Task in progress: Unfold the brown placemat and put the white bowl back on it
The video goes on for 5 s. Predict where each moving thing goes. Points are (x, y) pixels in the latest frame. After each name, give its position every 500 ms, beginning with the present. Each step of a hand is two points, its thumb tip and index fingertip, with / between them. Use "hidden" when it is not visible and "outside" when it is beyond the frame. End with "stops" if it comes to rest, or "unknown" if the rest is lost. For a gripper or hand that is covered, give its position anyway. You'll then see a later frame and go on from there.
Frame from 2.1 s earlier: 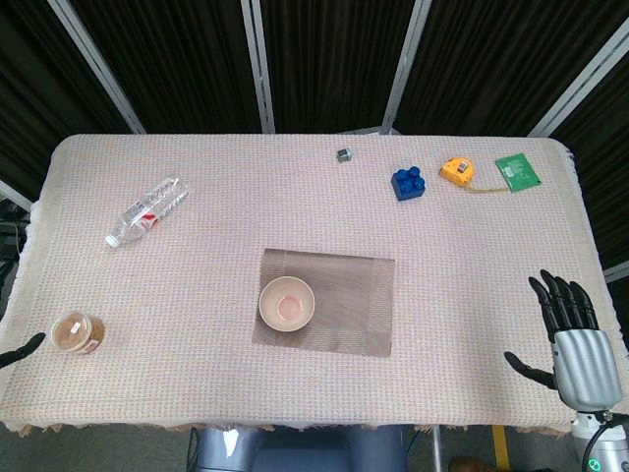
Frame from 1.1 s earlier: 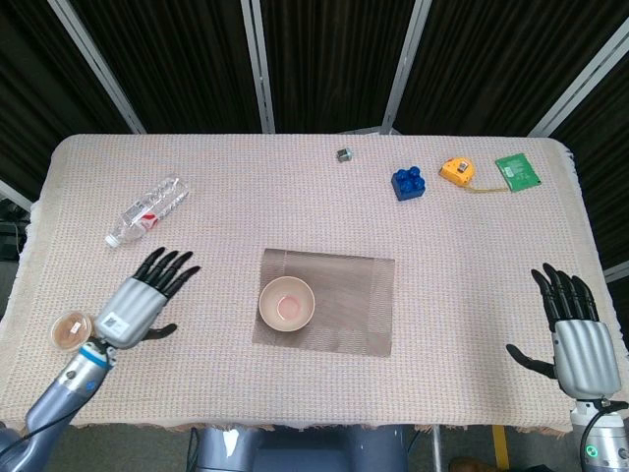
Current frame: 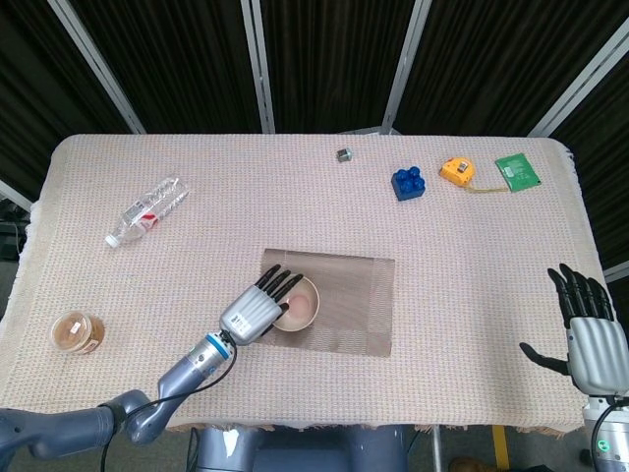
white bowl: (292, 304) (250, 265) (136, 255) (130, 262) (118, 267) stops
left robot hand: (272, 325)/(287, 306) (234, 291)/(245, 269) (129, 283)/(132, 259) (114, 304)/(121, 247) (175, 313)/(186, 281) (238, 335)/(248, 321) (253, 344)/(263, 332) (252, 342)/(261, 330) (247, 341)/(257, 329) (247, 340)/(256, 328) (252, 340)/(261, 328)
right robot hand: (521, 344)/(548, 269) (520, 347)/(547, 270) (510, 351)/(536, 273) (513, 351)/(539, 274) (514, 351)/(540, 274) (521, 349)/(549, 272) stops

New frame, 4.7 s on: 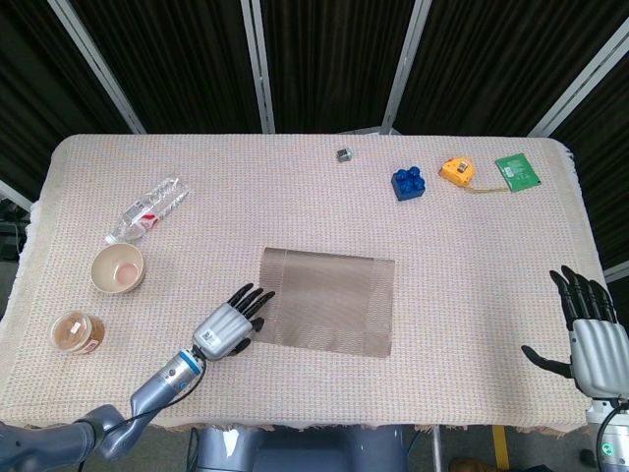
brown placemat: (324, 301) (325, 301) (326, 300) (326, 300) (327, 300) (324, 296) (318, 272) (317, 260) stops
left robot hand: (249, 340)/(258, 328) (254, 340)/(263, 328) (257, 337)/(265, 329) (260, 335)/(265, 329) (269, 308)/(273, 303) (275, 255)/(278, 246) (252, 208)/(254, 196) (224, 195)/(213, 152) (150, 225)/(130, 155) (81, 278)/(55, 204) (65, 305)/(38, 231)
right robot hand: (523, 347)/(550, 271) (523, 347)/(550, 271) (523, 347)/(550, 271) (522, 347)/(550, 271) (524, 346)/(553, 270) (530, 342)/(561, 268) (538, 340)/(571, 267) (533, 342)/(564, 269) (506, 349)/(521, 275) (453, 350)/(444, 291) (406, 346)/(388, 308)

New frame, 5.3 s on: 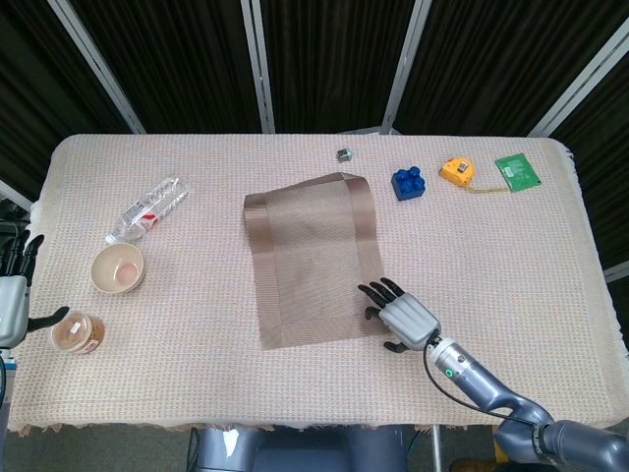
brown placemat: (317, 262) (317, 262) (316, 261) (316, 260) (324, 273) (355, 307) (385, 288) (382, 274) stops
left robot hand: (68, 309)/(42, 236) (69, 309)/(44, 236) (68, 310)/(43, 236) (68, 310)/(43, 236) (71, 311)/(48, 238) (75, 314)/(53, 241) (75, 314)/(54, 242) (81, 314)/(63, 242) (121, 314)/(117, 243) (192, 306)/(208, 245) (240, 300)/(262, 253)
right robot hand: (385, 344)/(368, 316) (383, 338)/(367, 312) (379, 331)/(365, 310) (377, 326)/(374, 319) (390, 338)/(386, 331) (445, 350)/(440, 343) (467, 287)/(462, 280) (463, 255)/(447, 231) (480, 269)/(463, 211) (481, 310)/(490, 238) (483, 332)/(499, 259)

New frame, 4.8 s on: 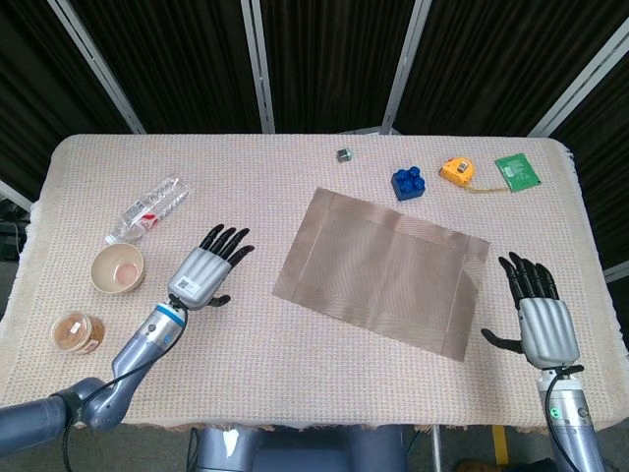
brown placemat: (382, 272) (382, 272) (382, 272) (382, 272) (382, 272) (383, 272) (383, 274) (369, 282) (329, 301) (307, 311) (300, 315)
left robot hand: (229, 298)/(253, 248) (255, 302)/(276, 262) (269, 300)/(287, 268) (275, 298)/(290, 269) (279, 293)/(293, 272) (286, 288)/(295, 275) (285, 291)/(292, 279) (274, 313)/(280, 301) (234, 343)/(240, 332) (212, 357)/(218, 345) (204, 363)/(210, 351)
right robot hand: (483, 330)/(499, 258) (483, 333)/(499, 261) (487, 329)/(506, 257) (487, 327)/(509, 256) (489, 325)/(512, 253) (490, 325)/(514, 253) (491, 325)/(516, 252) (490, 326)/(515, 253) (487, 328)/(512, 254) (484, 328)/(507, 255) (484, 330)/(506, 256)

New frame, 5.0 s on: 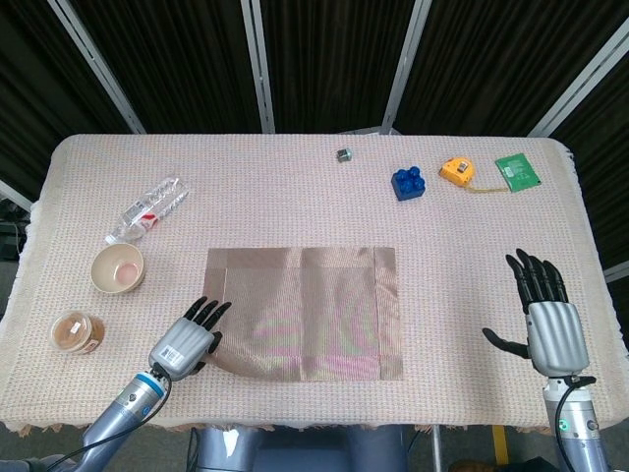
white bowl: (118, 268) (118, 268) (118, 268) (118, 268) (118, 268) (119, 266) (120, 262) (160, 261) (253, 281) (294, 304) (303, 312)
left robot hand: (204, 363)/(210, 351) (182, 348)/(196, 302) (150, 306)/(159, 238) (131, 291)/(133, 228) (115, 302)/(118, 254) (112, 298)/(113, 273) (114, 290)/(113, 281) (151, 289)/(151, 282) (236, 309)/(238, 302) (278, 328)/(281, 322) (247, 314)/(265, 261)
right robot hand: (484, 330)/(506, 256) (482, 332)/(504, 257) (480, 333)/(501, 258) (481, 332)/(501, 257) (479, 332)/(500, 257) (479, 332)/(499, 258) (480, 332)/(499, 258) (480, 332)/(500, 257) (485, 330)/(508, 254) (497, 326)/(525, 252) (498, 327)/(528, 253)

